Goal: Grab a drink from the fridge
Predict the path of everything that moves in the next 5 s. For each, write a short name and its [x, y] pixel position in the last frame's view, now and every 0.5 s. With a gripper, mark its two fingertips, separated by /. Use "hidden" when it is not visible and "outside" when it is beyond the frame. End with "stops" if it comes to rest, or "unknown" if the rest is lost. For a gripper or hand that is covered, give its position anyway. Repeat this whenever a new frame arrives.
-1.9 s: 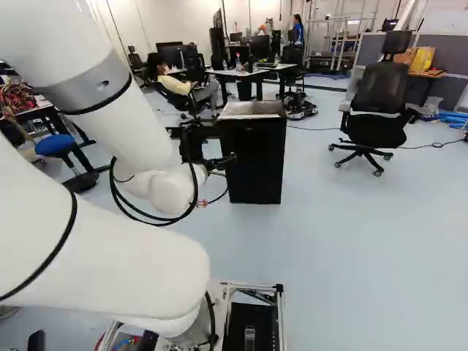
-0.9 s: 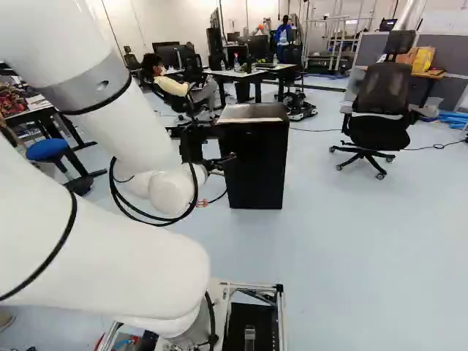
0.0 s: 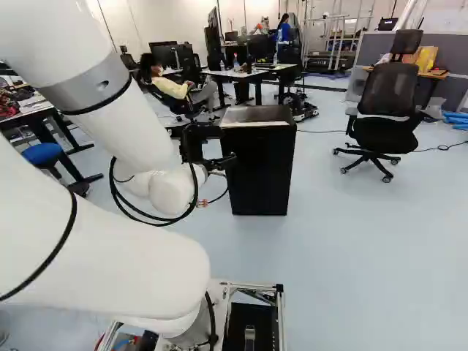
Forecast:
black mini fridge door: [259, 170] [261, 174] [261, 177] [264, 180] [266, 182] stops
gripper with orange fingertips: [200, 148]/[235, 154] [200, 148]/[235, 154] [200, 148]/[235, 154] [200, 148]/[235, 154] [200, 148]/[235, 154] [200, 148]/[235, 154] [200, 144]/[233, 150] [199, 140]/[232, 146] [200, 139]/[231, 147] [202, 139]/[229, 147] [204, 140]/[229, 148]

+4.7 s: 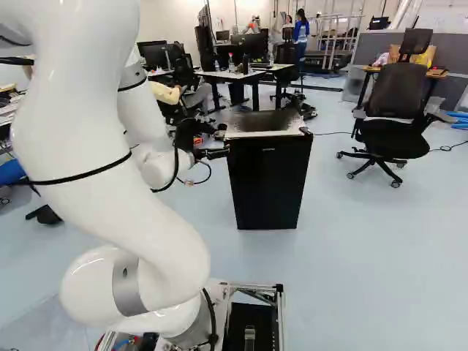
gripper with orange fingertips: [203, 139]/[229, 147] [205, 140]/[230, 149] [208, 141]/[231, 151] [212, 140]/[231, 153] [215, 139]/[231, 154] [216, 139]/[232, 153] [217, 140]/[233, 153] [218, 140]/[233, 153] [218, 140]/[233, 153] [219, 141]/[234, 154] [222, 141]/[236, 154]

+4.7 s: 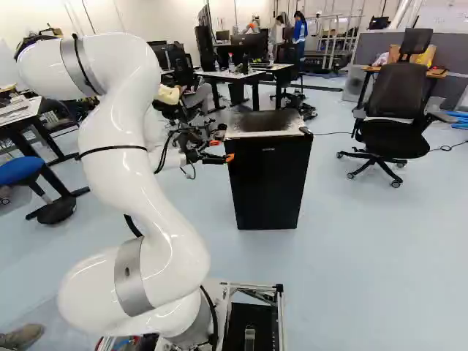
gripper with orange fingertips: [219, 142]/[234, 154] [223, 141]/[237, 154] [225, 141]/[239, 154] [227, 140]/[241, 155] [227, 143]/[242, 157] [226, 148]/[242, 162] [224, 155]/[241, 167] [220, 156]/[237, 167] [218, 155]/[235, 167] [220, 152]/[234, 165] [220, 150]/[234, 164]

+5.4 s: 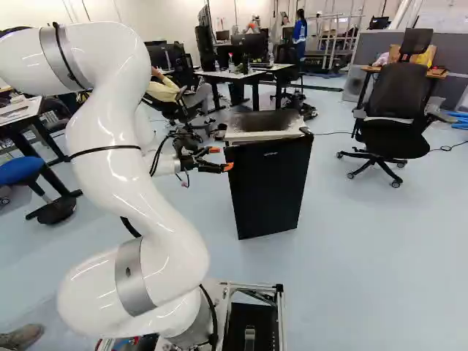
black mini fridge door: [268, 187] [268, 187] [268, 187] [268, 187] [268, 188] [269, 190] [271, 195] [275, 200] [282, 205] [289, 209] [297, 211]
gripper with orange fingertips: [220, 150]/[233, 164] [219, 149]/[233, 163] [222, 147]/[234, 162] [226, 146]/[238, 162] [231, 147]/[241, 165] [234, 150]/[244, 170] [237, 158]/[247, 178] [245, 165]/[254, 187] [259, 174]/[264, 197] [275, 183]/[275, 210] [293, 190]/[285, 219]

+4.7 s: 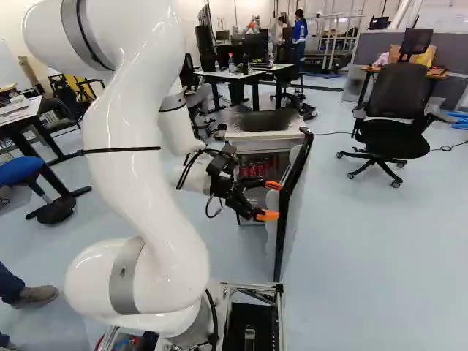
black mini fridge door: [292, 211] [301, 212] [309, 214] [317, 214] [323, 214] stops
gripper with orange fingertips: [282, 187]/[279, 216] [301, 192]/[290, 221] [319, 196]/[300, 226] [336, 198]/[314, 227] [350, 197]/[325, 224] [355, 198]/[330, 225] [354, 199]/[336, 230] [347, 193]/[342, 226] [331, 183]/[340, 214] [310, 173]/[328, 199] [289, 167]/[314, 184]

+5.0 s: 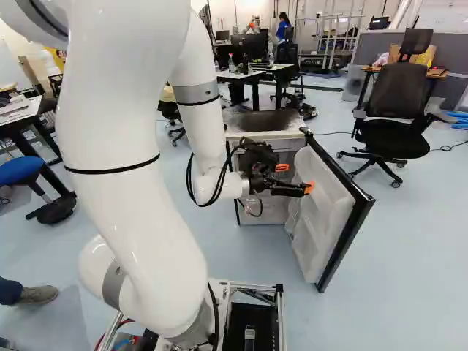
gripper with orange fingertips: [289, 167]/[314, 184] [273, 160]/[299, 173] [259, 159]/[289, 167] [251, 160]/[280, 167] [252, 163]/[281, 169] [253, 166]/[281, 171] [254, 169]/[281, 175] [254, 174]/[280, 179] [254, 179]/[280, 183] stops

